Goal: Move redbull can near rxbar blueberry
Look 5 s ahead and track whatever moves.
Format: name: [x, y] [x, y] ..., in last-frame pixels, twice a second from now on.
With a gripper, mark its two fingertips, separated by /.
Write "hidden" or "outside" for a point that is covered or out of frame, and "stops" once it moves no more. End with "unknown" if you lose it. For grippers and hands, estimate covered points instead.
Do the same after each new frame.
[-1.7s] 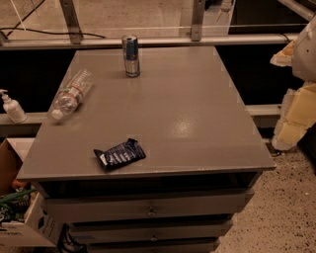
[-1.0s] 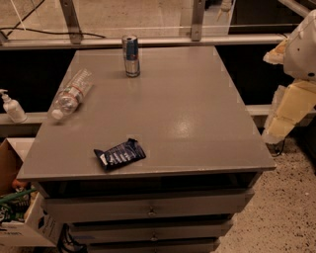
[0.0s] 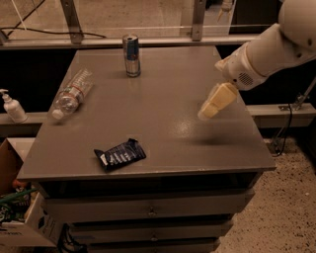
robot gripper: [202, 116]/[217, 65] [190, 110]/[207, 64] [177, 103]/[197, 62] [164, 88]/[185, 50] [149, 72]/[173, 37] [142, 78]/[167, 43] [136, 85]/[161, 49] [132, 80]/[160, 49] [127, 74]/[155, 46] [122, 70]/[149, 45] [118, 66]/[143, 45]

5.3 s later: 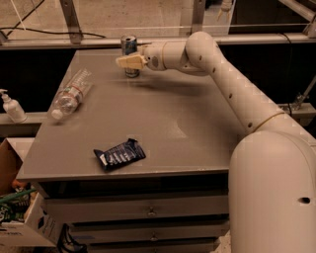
blue and silver Red Bull can: [130, 57] [132, 58] [139, 56] [153, 63] [167, 69] [175, 70] [173, 76] [171, 86] [169, 96] [166, 99] [163, 102]
robot gripper: [118, 61]/[129, 50] [124, 60]/[127, 53] [131, 58]/[134, 51] [145, 65]/[148, 57] [159, 73]/[162, 62] [165, 73]/[169, 63] [163, 78]/[167, 68] [160, 89]/[165, 78] [158, 100]/[162, 88] [155, 104]/[159, 91] [152, 107]/[156, 94]

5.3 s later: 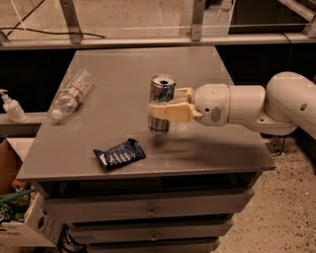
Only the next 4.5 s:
blue and silver Red Bull can: [161, 104] [158, 115] [157, 120] [159, 122] [160, 124] stops
robot gripper: [151, 110]/[155, 96] [148, 121]/[151, 106] [148, 127]/[151, 111] [149, 130]/[152, 114] [151, 133]/[154, 116] [151, 137]/[154, 118] [156, 152]/[160, 114] [167, 162]/[173, 105] [187, 150]/[195, 91] [207, 137]/[216, 77]

